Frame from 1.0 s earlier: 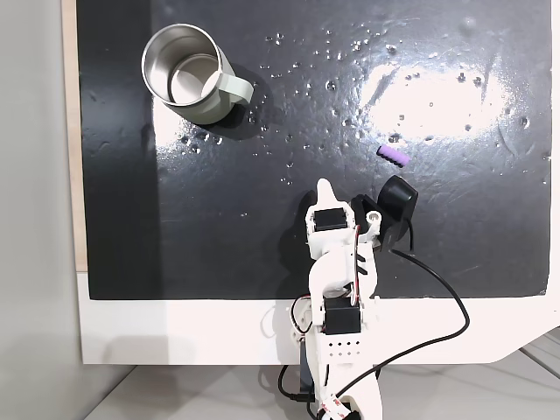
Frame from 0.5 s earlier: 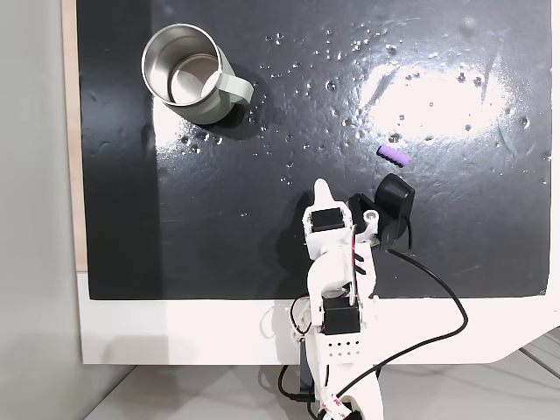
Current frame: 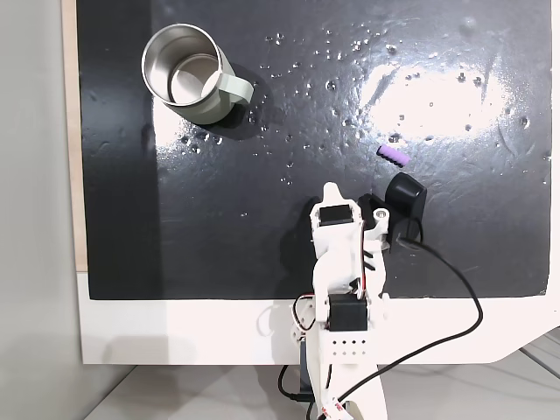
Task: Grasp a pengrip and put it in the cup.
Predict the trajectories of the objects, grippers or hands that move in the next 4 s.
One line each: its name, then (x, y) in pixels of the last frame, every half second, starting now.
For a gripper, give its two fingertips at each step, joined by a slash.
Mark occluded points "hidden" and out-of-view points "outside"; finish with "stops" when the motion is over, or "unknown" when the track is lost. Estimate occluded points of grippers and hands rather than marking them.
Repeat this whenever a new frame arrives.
purple pengrip: (394, 156) (394, 156) (394, 156) (394, 156) (394, 156) hidden (382, 134) hidden hidden
gripper: (339, 183)/(339, 183) (365, 156)/(366, 154) (373, 163)/(381, 138) (392, 168)/(402, 144) (396, 168)/(402, 153) (397, 164)/(397, 163) (372, 113)/(372, 112) (269, 59)/(269, 58) (196, 60)/(195, 58)

